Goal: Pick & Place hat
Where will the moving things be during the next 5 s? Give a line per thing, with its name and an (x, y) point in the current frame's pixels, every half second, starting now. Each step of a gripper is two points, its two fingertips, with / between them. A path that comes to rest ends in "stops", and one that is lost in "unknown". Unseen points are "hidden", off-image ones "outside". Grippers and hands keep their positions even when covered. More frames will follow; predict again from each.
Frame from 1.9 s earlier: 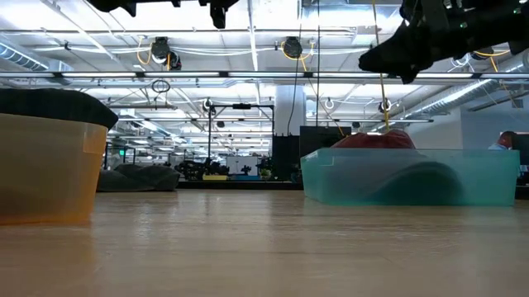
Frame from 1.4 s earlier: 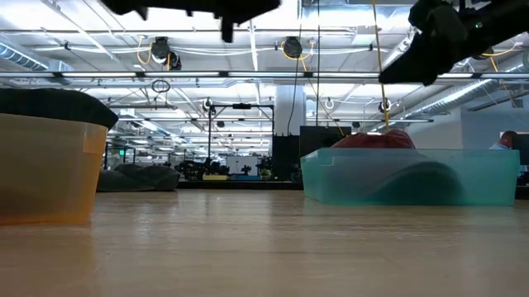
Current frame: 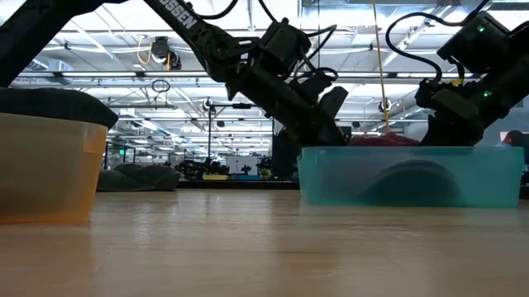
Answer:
dark grey cap: (132, 178) (132, 178) (132, 178) (132, 178) (132, 178) (132, 178) (132, 178) (132, 179) (129, 179) (125, 179) (142, 160)
robot's left gripper: (340, 148)/(345, 146) (337, 152)/(341, 151) (333, 155)/(338, 154) (335, 150)/(339, 149) (256, 84)/(257, 85) (175, 97)/(174, 98) (141, 135)/(134, 136) (134, 157)/(119, 158) (124, 173)/(111, 174) (118, 172)/(105, 171) (112, 172)/(111, 172)
robot's right gripper: (412, 158)/(414, 160) (403, 120)/(404, 124) (417, 166)/(420, 167) (402, 137)/(404, 139) (400, 121)/(400, 125) (404, 117)/(402, 122) (406, 126)/(405, 130) (415, 140)/(413, 145) (406, 128)/(404, 132) stops

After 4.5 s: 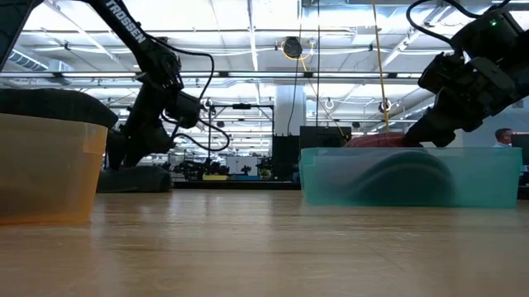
dark grey cap: (125, 179) (142, 160) (159, 142) (173, 119) (144, 54) (89, 20) (39, 26) (21, 66) (33, 93) (42, 94) (44, 94)
robot's left gripper: (118, 172)/(105, 171) (112, 172)/(111, 172) (124, 137)/(124, 137) (165, 108)/(165, 108) (153, 34)/(153, 34) outside outside outside outside outside/(11, 89) outside
robot's right gripper: (407, 130)/(405, 134) (407, 130)/(405, 134) (407, 130)/(405, 133) (407, 130)/(405, 133) (394, 103)/(391, 107) (392, 100)/(390, 103) (404, 111)/(399, 114) (433, 114)/(425, 118) (459, 130)/(450, 136) (457, 117)/(447, 123) (457, 118)/(447, 124)

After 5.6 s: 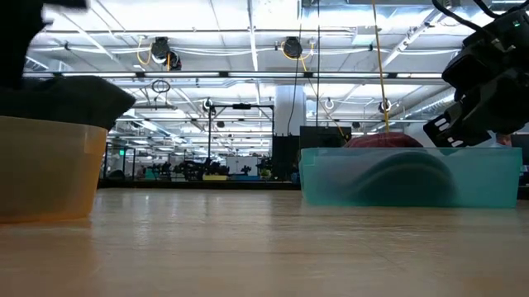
robot's left gripper: outside/(1, 109) (95, 52)/(115, 49) (219, 51)/(234, 45) (264, 32)/(273, 24) (240, 32)/(244, 20) (219, 41)/(221, 29) (197, 54)/(196, 45) (177, 53)/(177, 52) (170, 67)/(170, 67) (161, 93)/(161, 93) (148, 95)/(148, 95)
robot's right gripper: (457, 118)/(448, 125) (450, 107)/(440, 114) (425, 89)/(418, 95) (402, 61)/(397, 67) (391, 70)/(390, 71) (391, 72)/(391, 72) (397, 70)/(397, 70) (400, 69)/(400, 69) (407, 71)/(407, 71) (410, 87)/(410, 87) (415, 81)/(415, 81)

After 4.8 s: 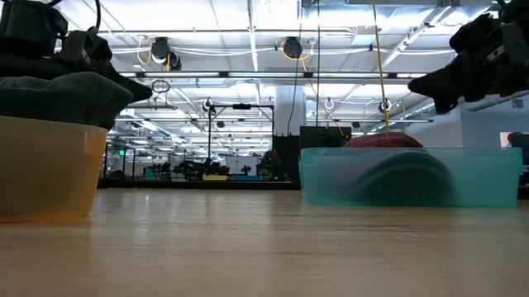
robot's left gripper: (155, 91)/(155, 91) (138, 92)/(138, 92) (136, 93)/(136, 92) (137, 94)/(135, 90) stops

